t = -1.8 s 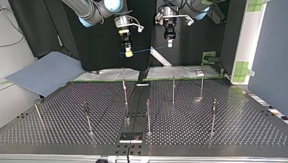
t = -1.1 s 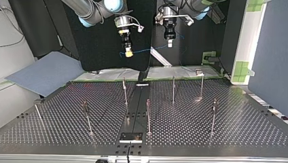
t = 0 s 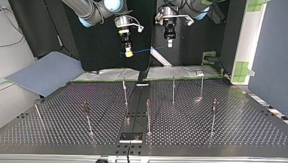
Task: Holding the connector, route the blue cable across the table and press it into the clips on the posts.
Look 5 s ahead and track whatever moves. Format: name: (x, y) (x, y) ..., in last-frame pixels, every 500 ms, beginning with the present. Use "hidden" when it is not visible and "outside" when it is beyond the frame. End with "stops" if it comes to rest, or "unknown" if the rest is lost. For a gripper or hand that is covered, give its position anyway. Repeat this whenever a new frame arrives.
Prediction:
thin blue cable: (166, 46) (166, 46) (166, 45) (166, 45) (166, 45) (170, 49) (180, 53) (186, 59) (192, 65) (198, 72) (201, 78)
robot's left gripper: (170, 46) (170, 46) (169, 45) (169, 45) (169, 45) (174, 47) (187, 53) (203, 63) (208, 67) (221, 73) (220, 83)
robot's right gripper: (130, 54) (130, 54) (133, 51) (133, 51) (133, 51) (138, 53) (145, 60) (150, 66) (156, 68) (159, 75) (164, 79)

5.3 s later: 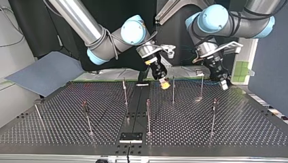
thin blue cable: (203, 81) (206, 87) (210, 93) (212, 98) (214, 101) (216, 101) (213, 105) (212, 107) (211, 106) (209, 104) (208, 103)
robot's left gripper: (226, 88) (228, 93) (234, 100) (236, 105) (237, 111) (243, 115) (234, 117) (234, 116) (235, 107) (229, 99) (226, 93)
robot's right gripper: (166, 83) (172, 89) (176, 96) (179, 105) (180, 117) (185, 116) (179, 115) (177, 115) (176, 112) (174, 110) (172, 107)

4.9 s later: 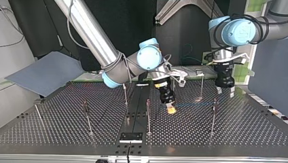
thin blue cable: (208, 103) (208, 103) (207, 103) (207, 104) (207, 104) (206, 104) (206, 104) (207, 103) (206, 97) (205, 89) (203, 87)
robot's left gripper: (227, 94) (226, 89) (213, 88) (208, 93) (204, 102) (198, 108) (199, 108) (204, 105) (200, 95) (194, 84) (190, 74)
robot's right gripper: (172, 107) (171, 107) (171, 107) (168, 109) (166, 109) (165, 110) (165, 110) (165, 108) (163, 99) (160, 88) (156, 84)

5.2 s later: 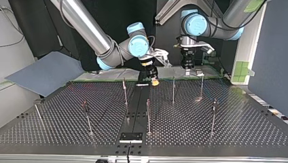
robot's left gripper: (187, 74) (187, 72) (185, 74) (185, 76) (183, 77) stops
robot's right gripper: (155, 80) (155, 75) (153, 77) (152, 80) stops

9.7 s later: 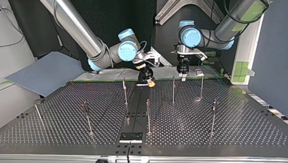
thin blue cable: (200, 90) (200, 90) (200, 90) (200, 90) (200, 90) (199, 91) (197, 92) (195, 92) stops
robot's left gripper: (182, 78) (182, 78) (182, 78) (182, 78) (182, 78) (182, 78) (184, 80) (184, 81) stops

